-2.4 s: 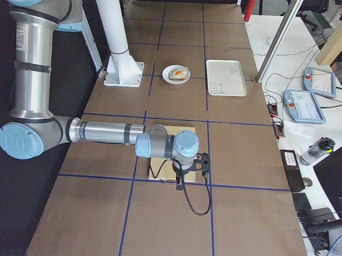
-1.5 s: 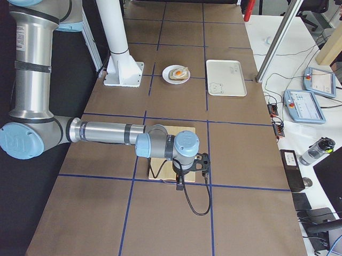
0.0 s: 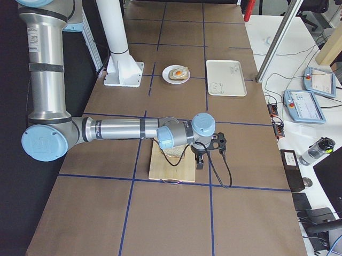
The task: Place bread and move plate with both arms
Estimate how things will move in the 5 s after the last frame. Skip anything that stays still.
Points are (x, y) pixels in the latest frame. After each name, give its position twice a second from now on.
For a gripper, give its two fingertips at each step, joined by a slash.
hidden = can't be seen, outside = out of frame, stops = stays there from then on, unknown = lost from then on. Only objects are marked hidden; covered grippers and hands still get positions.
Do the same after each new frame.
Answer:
bread slice: (175, 150) (175, 150) (175, 150) (175, 150) (175, 151) (174, 152) (174, 152) (175, 148) (176, 132) (178, 104) (179, 77)
robot's left gripper: outside/(191, 1) outside/(192, 1) (194, 2)/(194, 5) (196, 8)/(197, 12) (197, 12)/(197, 15) (197, 12)/(197, 15) stops
robot's right gripper: (197, 148)/(198, 166) (192, 140)/(191, 156) (185, 140)/(183, 155) (179, 146)/(177, 160) (175, 150)/(173, 161) (173, 154)/(172, 162) (173, 157)/(173, 160) (174, 155)/(174, 156) (176, 143)/(175, 145) (187, 112)/(187, 113) (187, 74)/(187, 75)

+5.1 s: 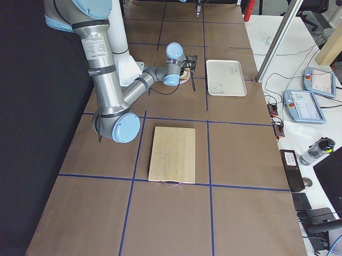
robot's left gripper: (196, 15)/(197, 18) (196, 16)/(197, 19) (196, 16)/(196, 19) (196, 16)/(196, 19) (197, 20)/(197, 23) (194, 30)/(195, 32) (189, 44)/(191, 44) (180, 54)/(184, 51) (175, 63)/(177, 62) (174, 66)/(176, 65) (173, 68)/(175, 67)
robot's right gripper: (184, 69)/(184, 70) (177, 67)/(176, 68) (175, 73)/(175, 74) (176, 73)/(175, 76) (185, 66)/(183, 76) (194, 71)/(193, 83) (194, 82)/(195, 93) (194, 90)/(197, 102) (195, 93)/(197, 104) stops

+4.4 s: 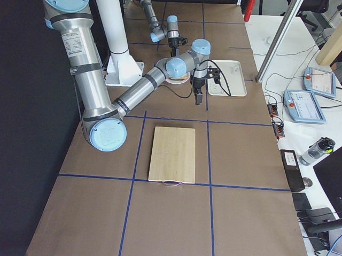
bread slice: (178, 72) (178, 72) (179, 72) (179, 73) (182, 72) (188, 68) (196, 64) (211, 64) (221, 67) (225, 69) (228, 70)
white plate with egg toast: (176, 74) (176, 74) (176, 74) (177, 75) (180, 74) (187, 69) (194, 66) (209, 66) (219, 69) (224, 71) (228, 72)
robot's left gripper: (174, 65)/(176, 65) (173, 68)/(175, 67) (173, 69)/(175, 69) (173, 70)/(175, 69) (174, 68)/(174, 68) (179, 64)/(179, 64) (189, 60)/(189, 60) (201, 61)/(202, 61) (213, 66)/(213, 66) (217, 68)/(217, 68) (216, 62)/(220, 60)
robot's right gripper: (195, 93)/(197, 105) (195, 93)/(197, 105) (195, 93)/(197, 105) (195, 93)/(197, 105) (195, 94)/(197, 106) (195, 100)/(198, 113) (197, 110)/(198, 124) (199, 116)/(199, 131) (195, 132)/(197, 149) (193, 136)/(196, 153) (193, 137)/(196, 153)

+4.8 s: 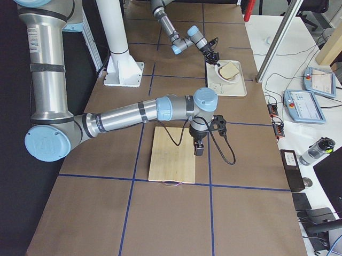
robot's left gripper: (217, 66)/(219, 65) (211, 49)/(218, 48) (204, 33)/(208, 36) (203, 15)/(205, 20) outside/(204, 5) outside outside/(194, 0) outside/(188, 1) outside stops
robot's right gripper: (193, 137)/(196, 153) (193, 137)/(196, 154) (190, 144)/(192, 161) (178, 157)/(179, 176) (175, 160)/(176, 178) (174, 163)/(175, 182) stops

